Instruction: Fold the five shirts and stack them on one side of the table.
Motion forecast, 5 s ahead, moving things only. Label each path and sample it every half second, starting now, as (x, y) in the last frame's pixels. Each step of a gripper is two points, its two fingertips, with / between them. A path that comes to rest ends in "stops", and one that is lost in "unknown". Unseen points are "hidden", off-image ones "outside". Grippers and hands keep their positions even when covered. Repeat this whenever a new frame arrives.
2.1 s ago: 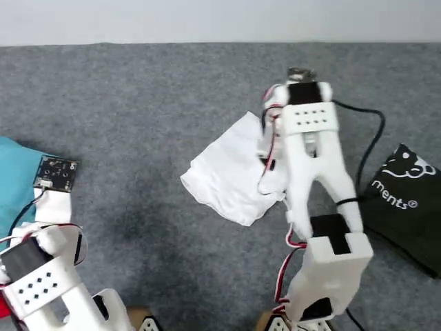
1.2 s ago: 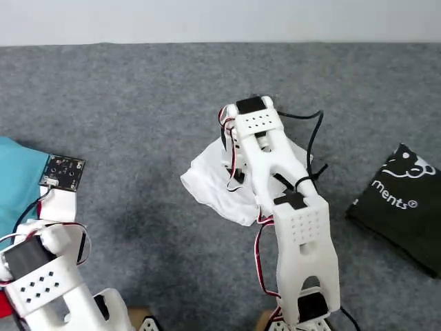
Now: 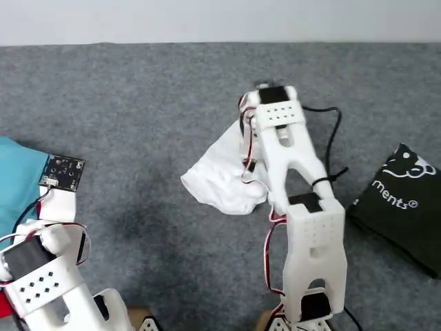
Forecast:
white shirt: (245, 164) (286, 153) (361, 149) (398, 168) (404, 188) (407, 194) stops
right gripper: (265, 159)/(273, 163) (299, 135)/(307, 138) (378, 128)/(385, 131) (422, 152)/(429, 155) (435, 183)/(440, 189) outside (404, 179)/(422, 189) (395, 183)/(412, 191) (386, 186)/(401, 194) (377, 189)/(391, 197) (367, 198)/(383, 204)

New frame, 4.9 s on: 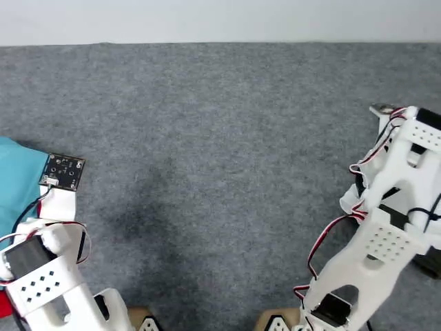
right gripper: (367, 198)/(383, 204) (367, 198)/(382, 204) (366, 197)/(381, 204) (372, 193)/(387, 200) (400, 178)/(413, 185) (429, 185)/(440, 192) outside (405, 184)/(418, 191) (382, 192)/(394, 198) (358, 200)/(371, 206) (350, 204)/(362, 208)

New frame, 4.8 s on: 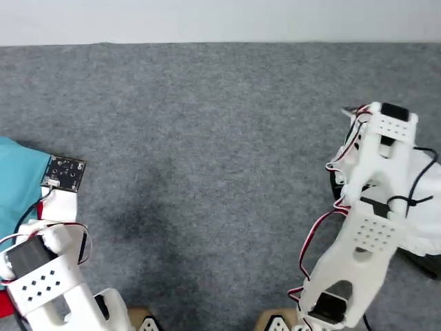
teal shirt: (10, 201) (10, 201) (10, 201) (10, 201) (10, 201) (9, 199) (38, 195) (97, 193) (187, 191) (200, 195) (201, 196)
left gripper: (54, 233)/(65, 234) (54, 233)/(65, 234) (54, 233)/(65, 234) (44, 218)/(61, 219) (32, 199)/(55, 199) (24, 176)/(37, 175) (75, 143)/(82, 143) (164, 121)/(171, 124) (269, 110)/(275, 116) (231, 104)/(259, 113) (93, 104)/(135, 104)
right gripper: (346, 204)/(358, 210) (355, 203)/(366, 207) (363, 202)/(373, 205) (363, 205)/(373, 208) (360, 210)/(370, 212) (358, 212)/(368, 215) (358, 212)/(368, 215) (357, 214)/(367, 217) (355, 219)/(365, 221) (355, 219)/(365, 222) (322, 218)/(332, 218)

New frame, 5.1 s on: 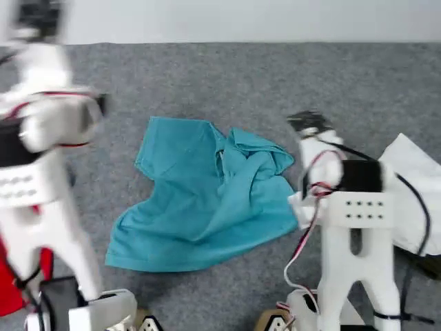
right gripper: (314, 218)/(324, 217) (233, 221)/(244, 215) (173, 234)/(188, 223) (168, 243)/(185, 231) (170, 240)/(182, 231) (207, 227)/(220, 216) (241, 233)/(253, 223) (246, 217)/(257, 208) (238, 175)/(250, 166) (229, 132)/(242, 124) (177, 169)/(193, 154)

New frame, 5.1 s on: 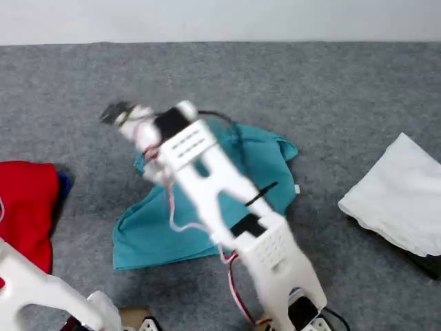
teal shirt: (207, 191) (207, 191) (207, 191) (207, 191) (207, 192) (209, 190) (216, 187) (234, 183) (243, 190) stops
left gripper: outside outside outside outside outside outside outside (0, 219)/(14, 218) (38, 205)/(74, 203) (122, 178)/(152, 189) (136, 165)/(162, 175)
right gripper: (164, 178)/(181, 161) (118, 238)/(134, 215) (113, 255)/(129, 232) (113, 266)/(128, 243) (122, 261)/(129, 252) (142, 241)/(147, 235) (177, 238)/(182, 233) (249, 254)/(254, 248) (303, 238)/(309, 233) (305, 226)/(310, 221) (305, 221)/(311, 216)

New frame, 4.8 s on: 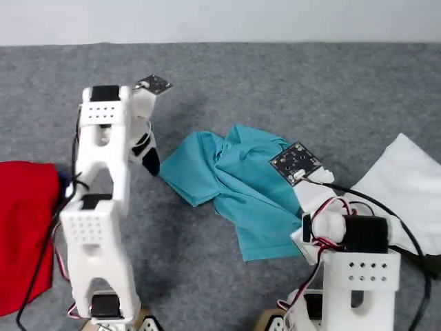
teal shirt: (245, 191) (245, 191) (245, 191) (246, 186) (241, 167) (218, 155) (212, 158) (205, 160) (203, 178) (212, 216) (219, 222)
left gripper: (130, 165)/(156, 175) (145, 164)/(170, 175) (160, 164)/(173, 171) (157, 144)/(163, 148) (135, 88)/(141, 93) (61, 88)/(72, 99) (30, 106)/(37, 114) (0, 124)/(2, 130) (21, 132)/(29, 137) (83, 197)/(92, 201) (65, 233)/(92, 237)
right gripper: (305, 221)/(311, 217) (306, 221)/(311, 216) (306, 221)/(311, 216) (310, 212)/(316, 207) (315, 186)/(323, 180) (350, 119)/(362, 114) (369, 105)/(382, 99) (387, 91)/(402, 83) (354, 110)/(368, 105) (307, 175)/(315, 170) (305, 184)/(312, 179)

